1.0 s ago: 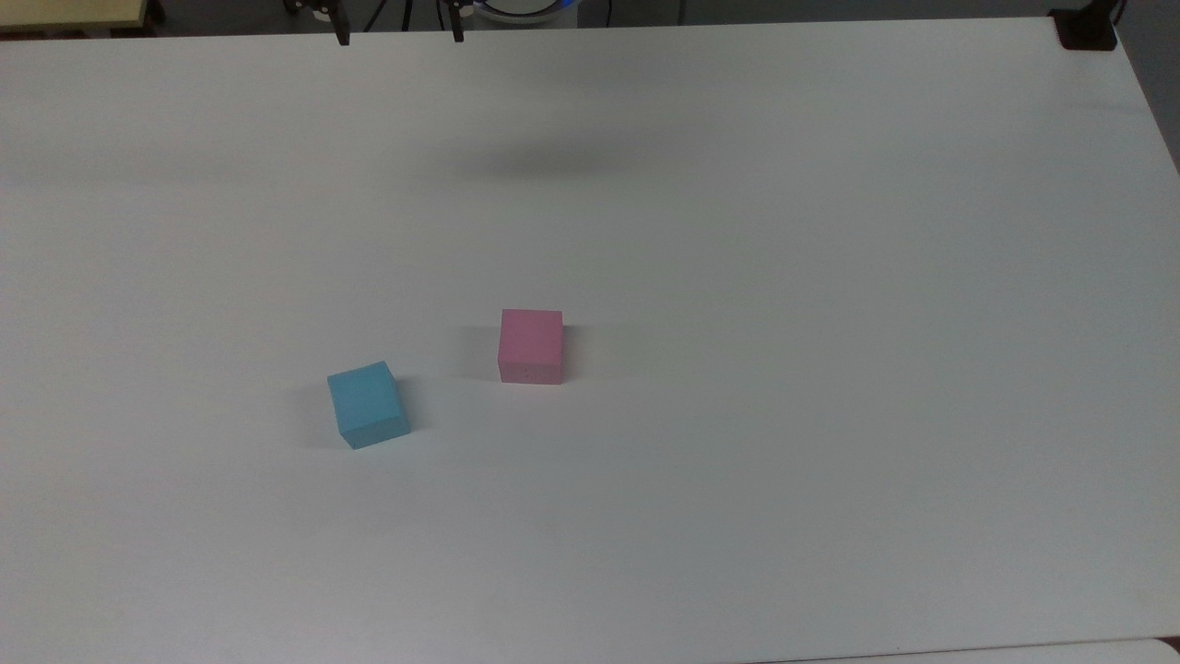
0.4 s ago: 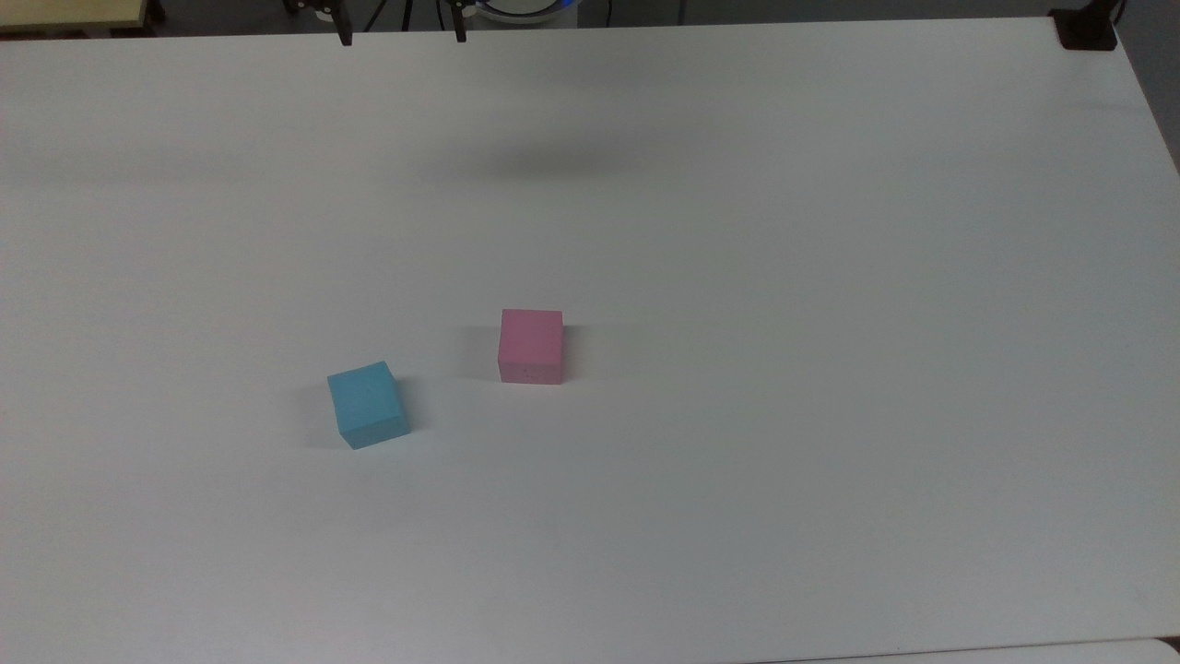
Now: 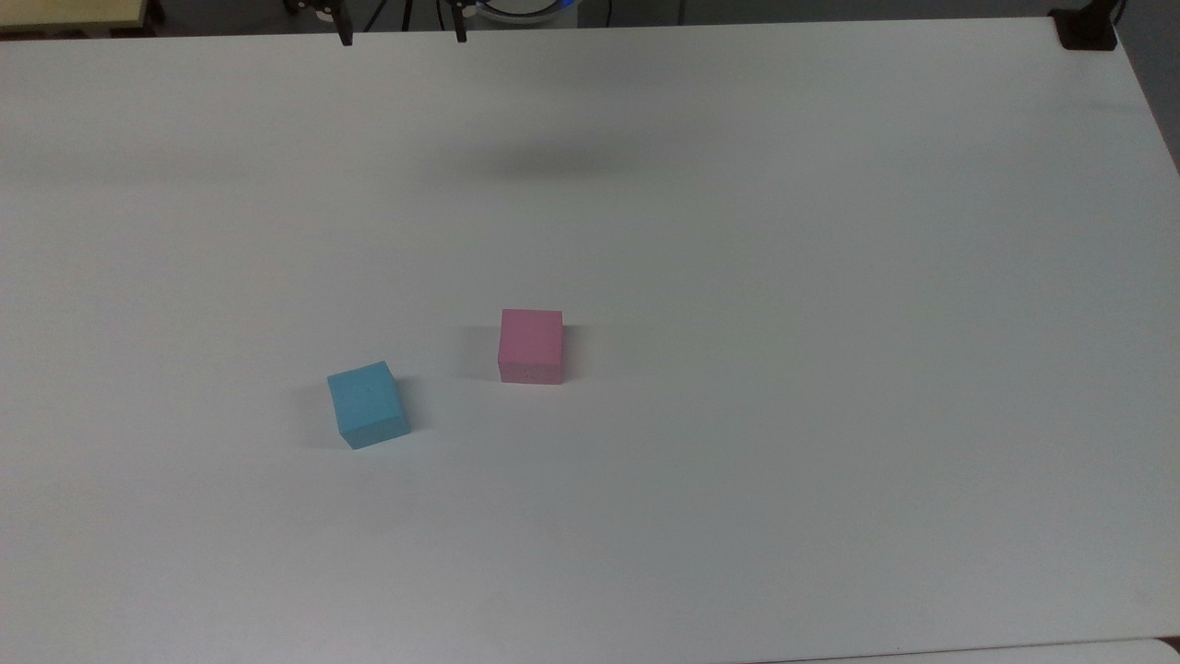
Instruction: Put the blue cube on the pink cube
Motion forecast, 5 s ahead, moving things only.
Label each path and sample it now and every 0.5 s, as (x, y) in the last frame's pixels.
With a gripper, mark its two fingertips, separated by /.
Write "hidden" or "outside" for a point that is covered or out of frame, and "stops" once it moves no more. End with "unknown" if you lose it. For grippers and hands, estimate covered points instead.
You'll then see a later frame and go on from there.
black two-finger gripper: (347, 42)/(461, 39) (347, 42)/(461, 39) (330, 51)/(445, 47) (256, 153)/(370, 147) (248, 270)/(352, 280) (281, 344)/(378, 361) (301, 387)/(396, 406) (320, 405)/(400, 415) (334, 417)/(391, 421) (327, 415)/(380, 417) (313, 402)/(368, 402)

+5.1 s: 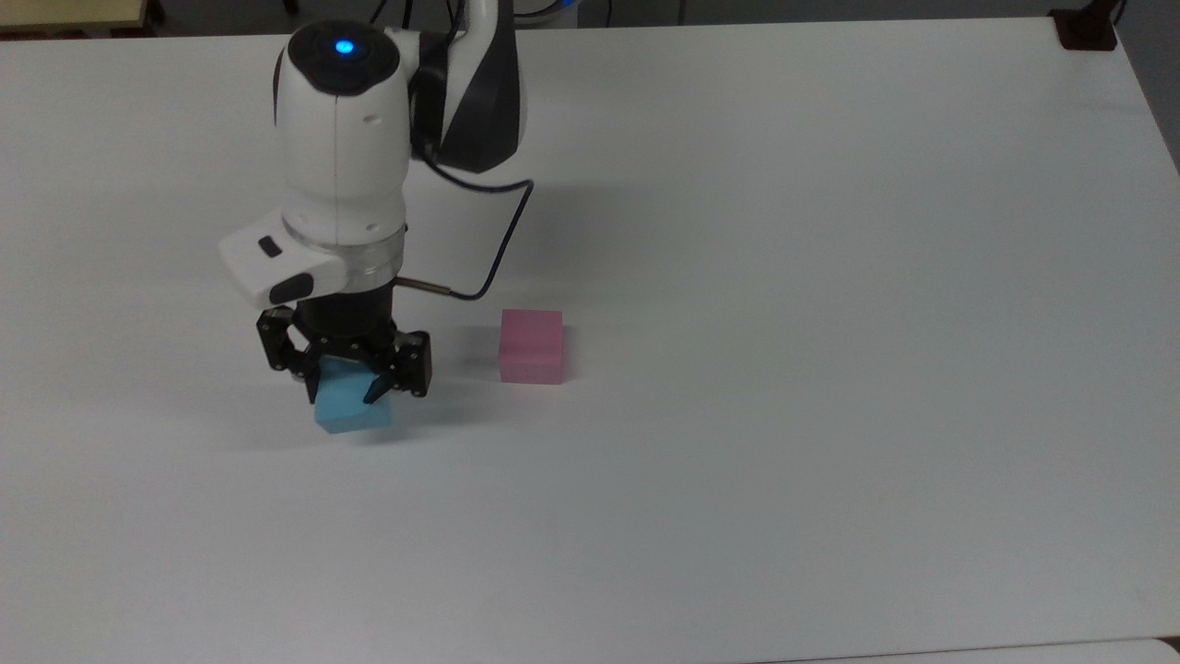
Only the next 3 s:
blue cube: (352, 391) (472, 323) (518, 314) stops
black two-finger gripper: (312, 400)/(367, 400) (433, 333)/(490, 331) (481, 322)/(536, 323) (474, 312)/(564, 334) (447, 280)/(546, 309) (396, 151)/(502, 187) (369, 59)/(479, 98)

